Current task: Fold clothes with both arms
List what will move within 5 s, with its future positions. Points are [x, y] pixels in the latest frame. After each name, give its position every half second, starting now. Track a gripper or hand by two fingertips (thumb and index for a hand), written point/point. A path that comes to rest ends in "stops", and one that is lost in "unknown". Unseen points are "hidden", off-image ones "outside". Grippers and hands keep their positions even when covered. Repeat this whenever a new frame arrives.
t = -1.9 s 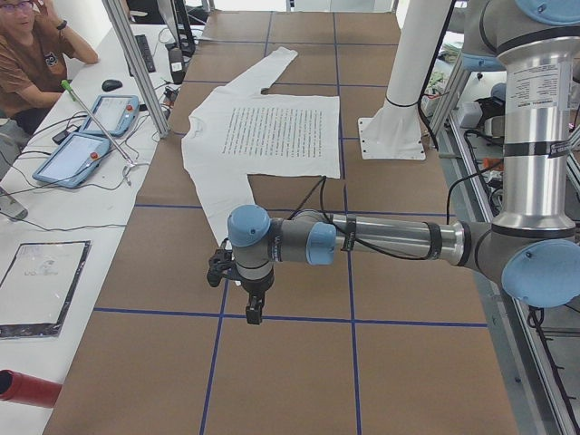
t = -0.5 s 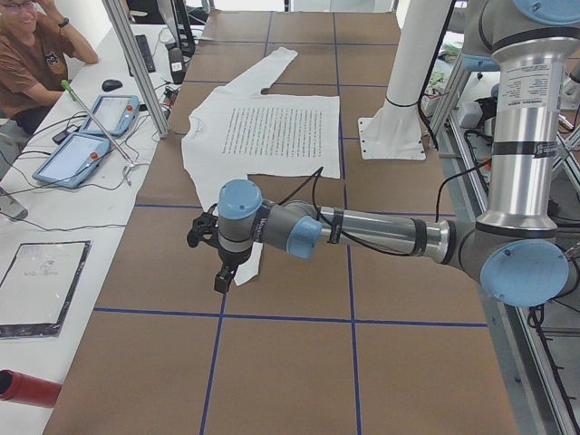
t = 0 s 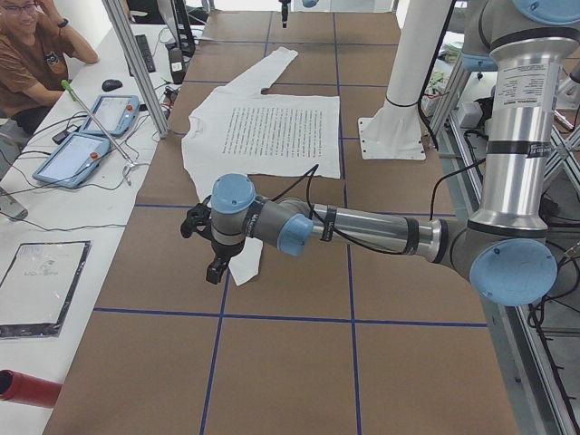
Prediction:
robot's right gripper: [286, 32]/[285, 26] [286, 43]/[285, 36] [283, 49]/[281, 42] [282, 52]/[280, 44] [284, 52]/[282, 46] [283, 52]/[282, 48] [282, 51]/[282, 51] [278, 46]/[278, 46] [264, 46]/[264, 45] [248, 58]/[248, 58] [237, 71]/[237, 71]

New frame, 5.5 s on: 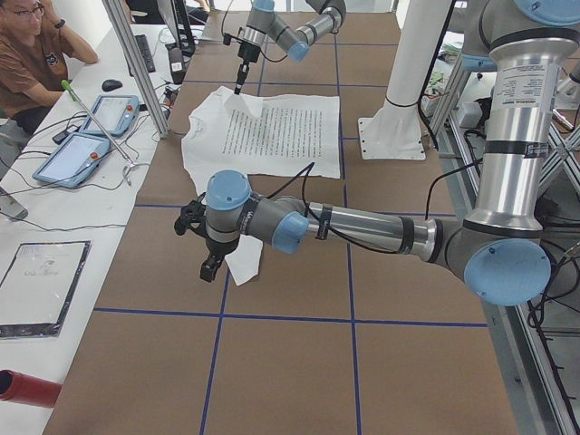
human hand on the left: [63, 93]/[66, 99] [63, 93]/[66, 99] [63, 93]/[66, 99] [63, 93]/[66, 99] [63, 93]/[66, 99] [63, 93]/[66, 99] [63, 93]/[66, 99] [64, 91]/[67, 96] [65, 86]/[69, 90] [56, 91]/[62, 94] [46, 97]/[52, 101]
human hand on the right: [42, 11]/[37, 3] [41, 12]/[38, 4] [40, 12]/[37, 4] [40, 12]/[36, 4] [39, 12]/[35, 4] [39, 13]/[35, 5] [37, 13]/[34, 5] [45, 30]/[45, 25] [68, 69]/[73, 69] outside outside
robot's left gripper: [211, 277]/[228, 250] [211, 277]/[228, 251] [211, 278]/[227, 251] [210, 277]/[226, 250] [210, 277]/[226, 250] [210, 277]/[226, 250] [209, 277]/[225, 250] [213, 283]/[225, 255] [240, 281]/[243, 253] [254, 274]/[250, 249] [251, 282]/[246, 258]
robot's right gripper: [237, 97]/[237, 97] [240, 119]/[240, 119] [244, 125]/[244, 125] [252, 128]/[252, 128] [249, 137]/[249, 136] [244, 147]/[244, 147] [242, 152]/[242, 147] [246, 139]/[247, 129] [251, 97]/[251, 86] [262, 65]/[259, 55] [267, 57]/[263, 48]

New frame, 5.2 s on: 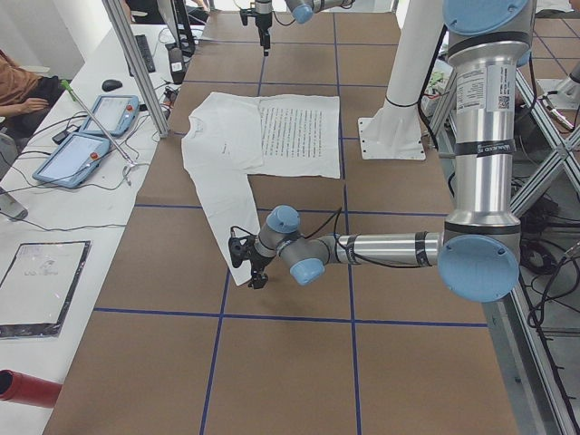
white long-sleeved printed shirt: [252, 152] [252, 152] [252, 152] [252, 152] [252, 152] [252, 152] [252, 152] [253, 150] [254, 146] [256, 140] [258, 136]
human hand on the left: [42, 100]/[49, 103] [42, 100]/[49, 104] [43, 101]/[50, 104] [43, 101]/[50, 104] [41, 103]/[47, 109] [38, 109]/[41, 118] [34, 115]/[34, 128] [28, 131]/[26, 144] [22, 150]/[21, 159] [23, 150]/[23, 157] [24, 150]/[24, 156]
robot's left gripper: [250, 285]/[245, 261] [252, 283]/[248, 262] [251, 279]/[249, 263] [252, 278]/[249, 262] [252, 278]/[250, 265] [252, 277]/[250, 266] [251, 267]/[251, 266] [247, 233]/[246, 232] [231, 179]/[231, 178] [228, 129]/[227, 129] [226, 78]/[226, 78]
robot's right gripper: [267, 57]/[264, 47] [267, 56]/[264, 47] [267, 56]/[264, 47] [267, 55]/[264, 46] [267, 55]/[263, 46] [266, 55]/[263, 46] [266, 55]/[263, 46] [269, 51]/[266, 42] [278, 44]/[277, 35] [283, 37]/[282, 28] [283, 36]/[282, 26]

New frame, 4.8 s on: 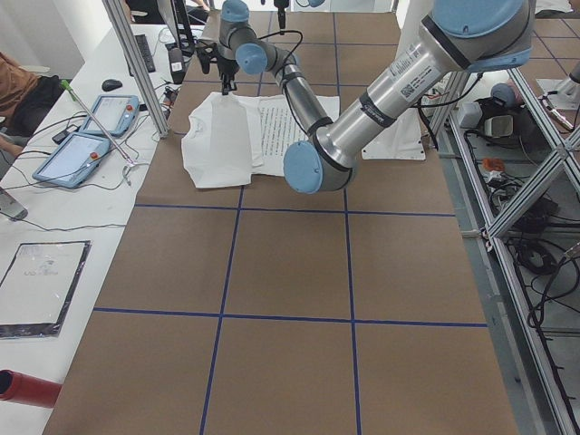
robot's left gripper: [226, 97]/[225, 97] [232, 66]/[232, 65] [245, 68]/[245, 67] [258, 84]/[258, 83] [267, 91]/[267, 91] [280, 94]/[280, 93] [285, 98]/[279, 86] [282, 113]/[277, 95] [291, 128]/[288, 109] [297, 133]/[295, 113] [297, 133]/[296, 113]
robot's right gripper: [283, 36]/[282, 26] [283, 36]/[282, 26] [282, 36]/[281, 27] [282, 36]/[281, 27] [282, 37]/[281, 28] [282, 38]/[281, 29] [283, 39]/[282, 30] [284, 45]/[283, 37] [300, 69]/[300, 61] [325, 93]/[325, 84] [336, 101]/[336, 91]

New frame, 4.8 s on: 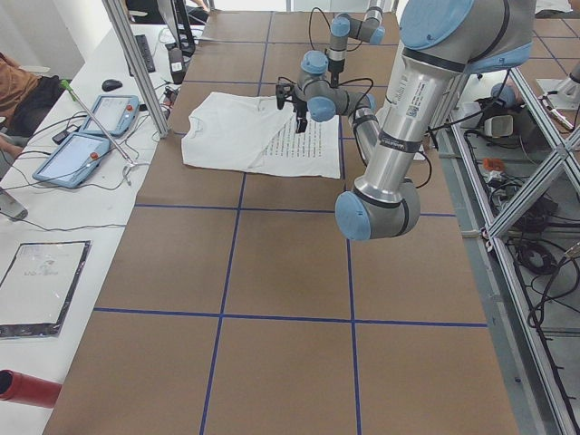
robot's left gripper: [297, 133]/[296, 113] [297, 133]/[295, 113] [297, 133]/[295, 113] [297, 133]/[295, 114] [297, 133]/[295, 114] [297, 134]/[295, 115] [308, 153]/[304, 134] [333, 165]/[326, 148] [340, 174]/[333, 159] [339, 179]/[333, 165] [341, 181]/[335, 168]
robot's right gripper: [333, 98]/[333, 89] [338, 102]/[338, 93] [339, 103]/[339, 95] [339, 103]/[339, 96] [339, 101]/[339, 100] [337, 99]/[337, 99] [331, 95]/[331, 95] [324, 91]/[325, 91] stops

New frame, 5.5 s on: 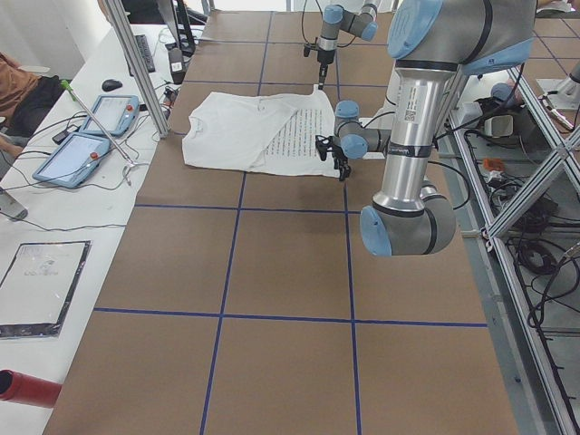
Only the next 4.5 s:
white long-sleeved printed shirt: [262, 133] [262, 133] [262, 132] [262, 131] [263, 130] [263, 129] [263, 129] [271, 128] [279, 127] [285, 126]
human hand on the left: [24, 150]/[24, 156] [24, 150]/[24, 156] [24, 150]/[24, 156] [24, 150]/[24, 156] [24, 150]/[24, 156] [25, 130]/[28, 137] [26, 109]/[33, 116] [39, 106]/[45, 113] [52, 104]/[57, 109] [62, 102]/[66, 107]
human hand on the right: outside outside outside outside outside outside [77, 73]/[82, 73] [74, 55]/[79, 59] [70, 37]/[75, 45] [68, 24]/[72, 34]
robot's left gripper: [341, 181]/[337, 170] [341, 177]/[338, 170] [338, 167]/[338, 165] [337, 153]/[337, 152] [342, 147]/[341, 146] [341, 148]/[340, 147] [338, 145]/[338, 145] [341, 139]/[341, 138] [357, 129]/[356, 129] [368, 126]/[368, 126]
robot's right gripper: [321, 90]/[321, 90] [320, 89]/[320, 89] [319, 89]/[319, 88] [319, 87]/[319, 87] [323, 82]/[324, 82] [323, 80]/[323, 80] [321, 76]/[321, 76] [325, 71]/[325, 71] [339, 63]/[339, 63] [348, 55]/[348, 55]

